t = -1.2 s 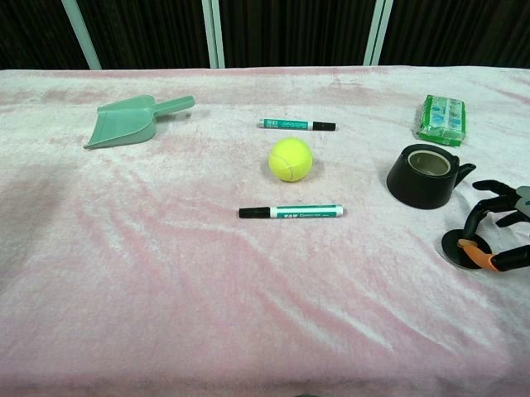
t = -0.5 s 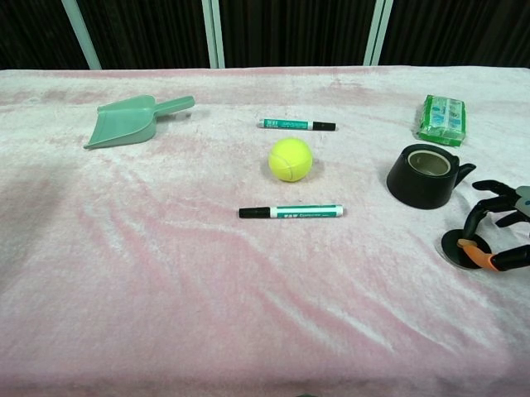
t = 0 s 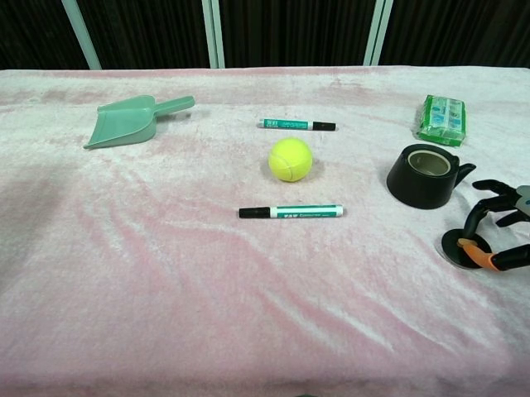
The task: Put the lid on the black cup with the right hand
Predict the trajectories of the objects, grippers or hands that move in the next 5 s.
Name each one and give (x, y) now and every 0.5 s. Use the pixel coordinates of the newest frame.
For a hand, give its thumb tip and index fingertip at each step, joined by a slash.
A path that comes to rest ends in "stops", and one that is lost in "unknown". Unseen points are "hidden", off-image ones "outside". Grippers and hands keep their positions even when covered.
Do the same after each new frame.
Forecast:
black teapot lid with wooden knob: (466, 249) (475, 214) (482, 154) (455, 133) (440, 145) (436, 153) (433, 159) (430, 160) stops
right robot hand: (464, 246)/(467, 237) (474, 211)/(477, 201) (482, 149)/(485, 140) (451, 127)/(455, 119) (437, 140)/(441, 132) (433, 147)/(437, 140) (430, 153)/(433, 146) (427, 155)/(430, 148) (424, 156)/(429, 149) (431, 154)/(439, 138) (454, 123)/(481, 74)

